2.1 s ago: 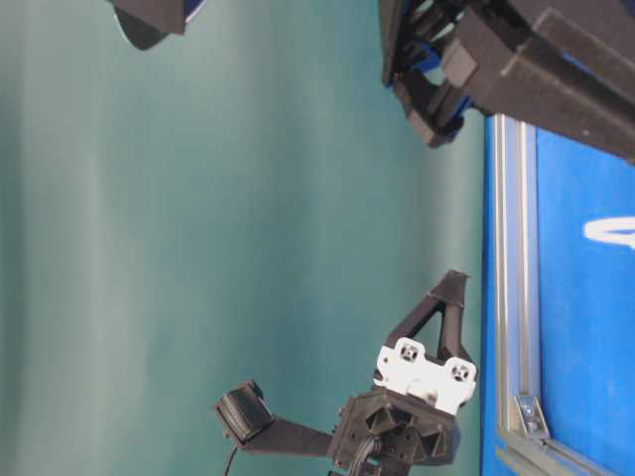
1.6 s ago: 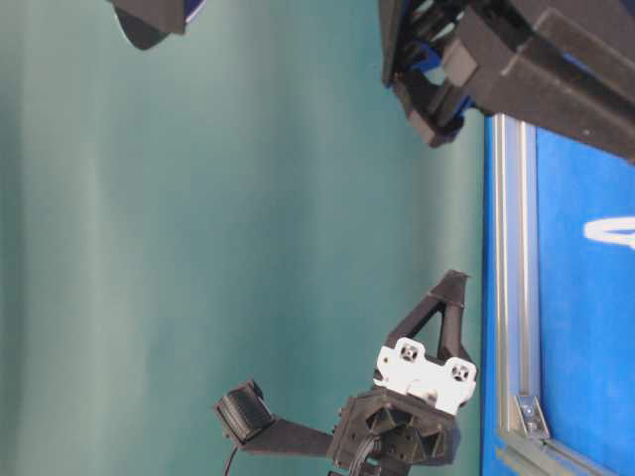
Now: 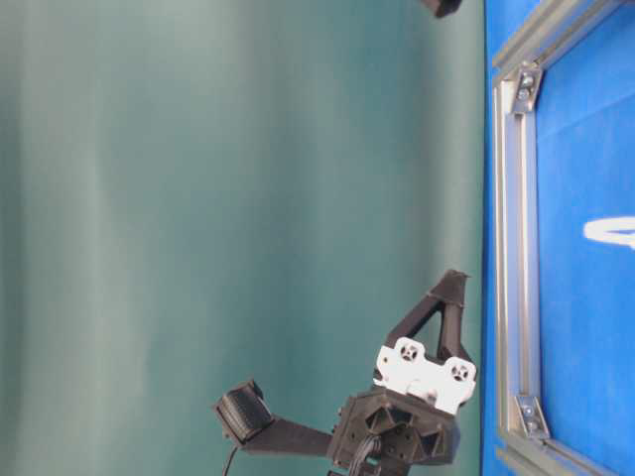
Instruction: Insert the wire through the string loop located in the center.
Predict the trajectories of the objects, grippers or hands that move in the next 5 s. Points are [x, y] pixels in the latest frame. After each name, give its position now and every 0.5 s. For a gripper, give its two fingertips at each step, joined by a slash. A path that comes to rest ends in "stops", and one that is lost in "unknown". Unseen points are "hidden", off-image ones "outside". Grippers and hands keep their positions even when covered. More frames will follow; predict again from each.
black USB wire: hidden [624, 147] [615, 157] [614, 158] [613, 158] [613, 158] [613, 177] [623, 253] [622, 262] stops
left gripper: [461, 273]/[457, 272] [461, 271]/[457, 270] [461, 271]/[457, 270] [461, 271]/[457, 270] [461, 271]/[457, 270] [461, 271]/[457, 270] [461, 271]/[457, 270] [461, 271]/[457, 270] [462, 269]/[458, 268] [463, 262]/[458, 261] [532, 290]/[523, 287]
right gripper: outside [612, 84]/[622, 75] [599, 92]/[611, 83] [598, 94]/[610, 84] [597, 94]/[610, 84] [597, 94]/[610, 85] [598, 116]/[610, 106] [614, 208]/[626, 200] [612, 220]/[625, 212] stops

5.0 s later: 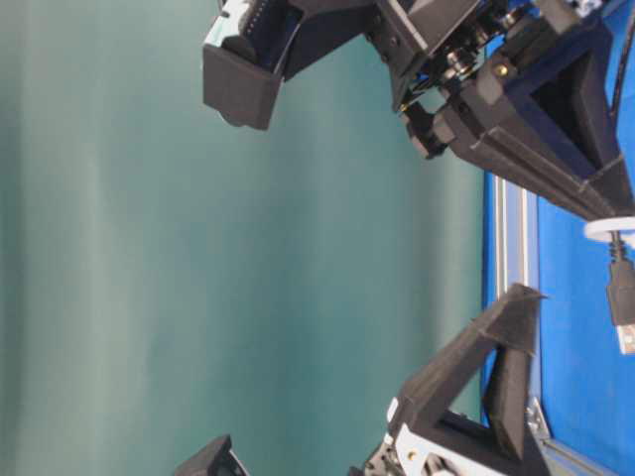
black USB wire: [622, 266] [622, 266] [622, 266] [622, 264] [622, 262] [622, 262] [622, 260] [622, 259] [622, 258] [620, 274] [611, 344]
left gripper: [532, 290]/[523, 287] [557, 299]/[547, 295] [570, 293]/[527, 286] [629, 313]/[576, 295] [633, 309]/[617, 292] [633, 307]/[616, 289] [631, 276]/[622, 276] [632, 277]/[623, 277] [633, 279]/[625, 277] [633, 280]/[625, 278] outside
right gripper: [611, 224]/[625, 217] [611, 224]/[625, 217] [611, 224]/[625, 217] [611, 224]/[625, 217] [611, 224]/[625, 217] [611, 224]/[625, 217] [611, 224]/[625, 217] [602, 226]/[629, 207] [593, 228]/[633, 198] [590, 228]/[633, 193] [594, 224]/[633, 188]

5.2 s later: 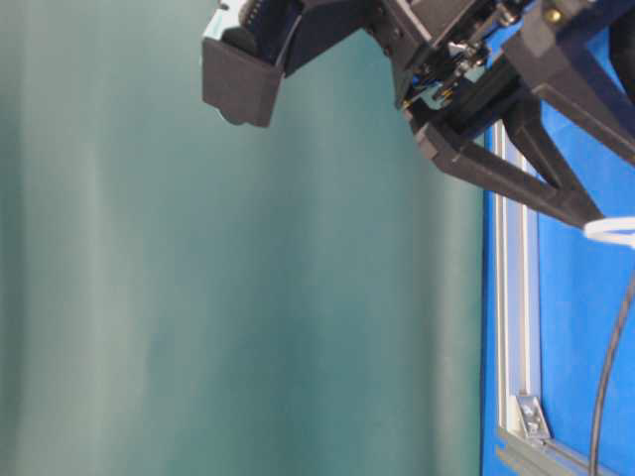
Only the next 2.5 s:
black USB wire: [607, 369] [617, 407] [619, 421] hidden hidden hidden
right gripper: [595, 223]/[633, 186] [596, 220]/[633, 182] [596, 219]/[633, 181] [575, 215]/[617, 176] [521, 202]/[571, 163] [466, 190]/[525, 150]

